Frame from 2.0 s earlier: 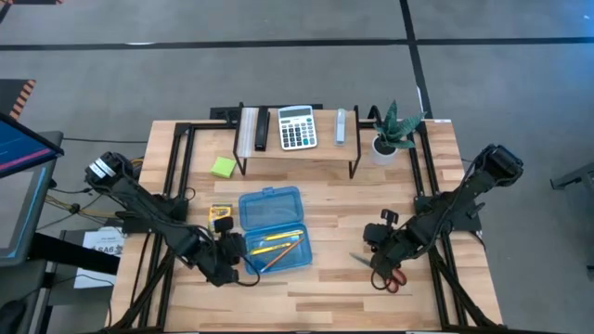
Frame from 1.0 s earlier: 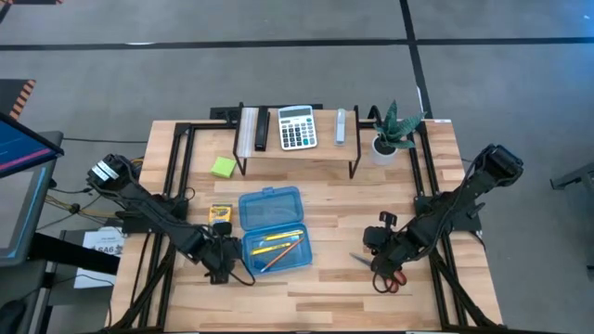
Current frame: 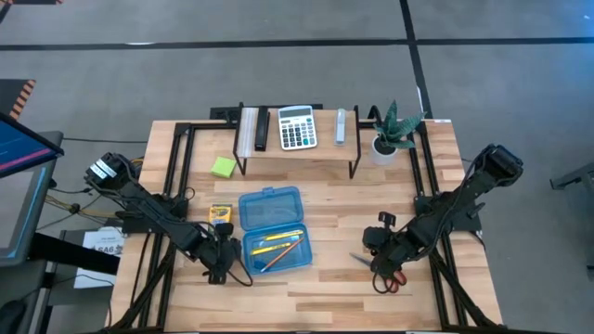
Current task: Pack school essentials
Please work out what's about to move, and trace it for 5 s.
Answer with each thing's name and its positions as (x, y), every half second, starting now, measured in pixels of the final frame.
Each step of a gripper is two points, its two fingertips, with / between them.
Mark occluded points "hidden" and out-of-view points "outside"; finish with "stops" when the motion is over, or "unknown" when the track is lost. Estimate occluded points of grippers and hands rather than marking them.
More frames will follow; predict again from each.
robot's left gripper: (236, 257)/(236, 257) (240, 252)/(240, 252) (282, 247)/(282, 247) (302, 247)/(302, 247) (301, 243)/(300, 251) (312, 253)/(311, 260) (316, 252)/(315, 257) (293, 242)/(292, 247) (278, 245)/(277, 250) stops
robot's right gripper: (366, 248)/(367, 242) (366, 248)/(367, 242) (362, 245)/(363, 238) (363, 248)/(364, 241) (366, 251)/(367, 244) (390, 279)/(391, 272) (391, 277)/(392, 270) (388, 276)/(390, 270) (393, 283)/(396, 271) (394, 284)/(398, 273) (390, 274)/(391, 271)

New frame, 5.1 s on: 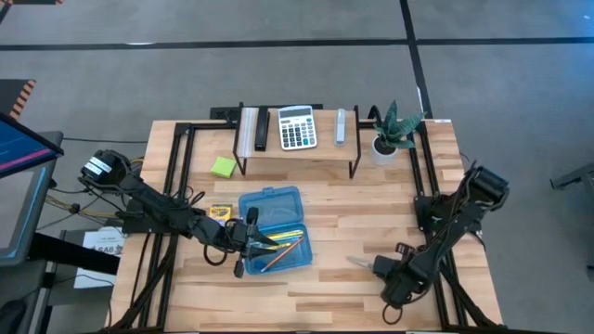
red-handled scissors: (382, 270) (372, 254) (364, 249) (334, 244) (297, 244) (284, 247) stops
robot's left gripper: (278, 245)/(277, 250) (278, 245)/(277, 250) (278, 245)/(277, 250) (277, 245)/(275, 250) (256, 237)/(256, 242) (251, 233)/(252, 239) (252, 234)/(252, 239) (246, 220)/(248, 223) (227, 195)/(230, 198) (219, 178)/(225, 185) (220, 175)/(226, 185)
robot's right gripper: (389, 272)/(389, 268) (381, 258)/(381, 257) (377, 252)/(377, 251) (340, 250)/(340, 250) (307, 241)/(307, 240) (293, 249)/(293, 246) (299, 248)/(298, 237) (315, 243)/(316, 234) stops

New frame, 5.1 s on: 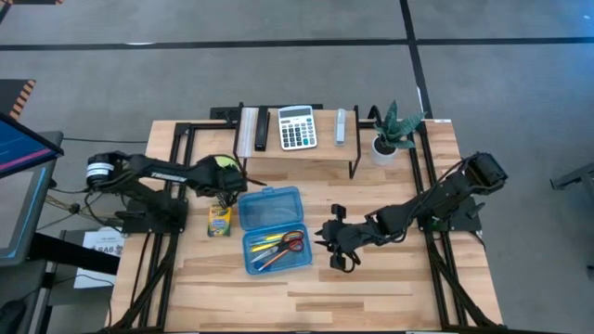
robot's left gripper: (219, 175)/(225, 184) (219, 172)/(224, 182) (223, 170)/(227, 181) (225, 173)/(226, 178) (222, 179)/(222, 179) (228, 182)/(228, 182) (230, 188)/(231, 189) (225, 183)/(229, 193) (225, 186)/(227, 191) (227, 187)/(227, 187) (232, 189)/(232, 189)

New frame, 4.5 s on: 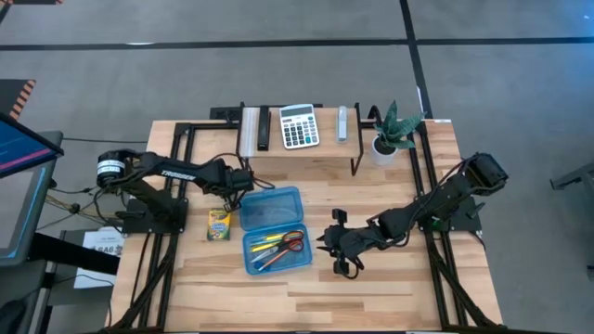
green sticky note pad: hidden hidden (225, 184) hidden hidden hidden hidden (265, 220) (272, 238) (271, 243) (271, 244)
robot's left gripper: (227, 187)/(227, 187) (232, 189)/(232, 189) (230, 184)/(233, 188) (220, 183)/(228, 193) (220, 186)/(227, 197) (224, 192)/(224, 192) (240, 192)/(240, 192) (267, 230)/(267, 231) (276, 244)/(277, 251) (265, 244)/(268, 256) (232, 225)/(238, 235)

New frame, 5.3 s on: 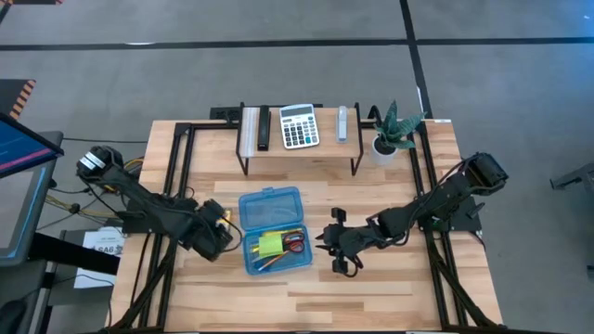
red-handled scissors: (281, 246) (281, 246) (281, 246) (297, 245) (298, 244) (298, 244) (298, 244) (298, 244) (298, 244) hidden hidden
green sticky note pad: (271, 245) (271, 245) (271, 245) (286, 244) stops
yellow crayon box: (219, 225) (219, 225) (219, 225) (219, 225) (219, 225) hidden hidden (230, 246) stops
blue plastic pencil case: (275, 230) (275, 230) (275, 230) (289, 229) stops
robot's left gripper: (215, 217)/(223, 225) (204, 212)/(212, 217) (232, 229)/(237, 235) (253, 229)/(257, 235) (240, 213)/(244, 219) (218, 204)/(223, 209) (224, 222)/(229, 227) (225, 231)/(229, 237) (203, 238)/(207, 244) (219, 246)/(223, 252) (224, 246)/(227, 252)
robot's right gripper: (316, 247)/(316, 238) (315, 246)/(315, 238) (315, 246)/(315, 238) (315, 247)/(316, 239) (315, 247)/(315, 239) (315, 247)/(315, 239) (315, 247)/(315, 239) (308, 249)/(308, 241) (305, 252)/(305, 244) (284, 269)/(283, 260) (257, 269)/(257, 260)

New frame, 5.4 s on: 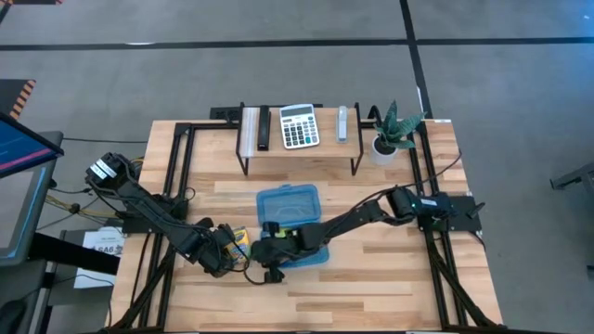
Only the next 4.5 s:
green sticky note pad: (286, 241) (294, 237) (301, 233) stops
yellow crayon box: (237, 245) (238, 245) (239, 245) (244, 244) (245, 244) (246, 244) (247, 243) (248, 242) (252, 245) (253, 245)
blue plastic pencil case: (292, 226) (301, 223) (307, 220) stops
robot's left gripper: (225, 245)/(228, 251) (225, 245)/(228, 251) (225, 244)/(227, 250) (229, 245)/(232, 251) (230, 245)/(233, 251) (233, 240)/(235, 246) (234, 238)/(236, 244) (238, 240)/(239, 247) (241, 240)/(243, 247) (248, 238)/(250, 245)
robot's right gripper: (257, 261)/(257, 253) (268, 252)/(269, 244) (264, 247)/(265, 240) (256, 239)/(256, 232) (257, 240)/(257, 236) (262, 240)/(262, 238) (263, 239)/(263, 237) (262, 240)/(262, 238) (263, 241)/(263, 240) (270, 241)/(270, 240)

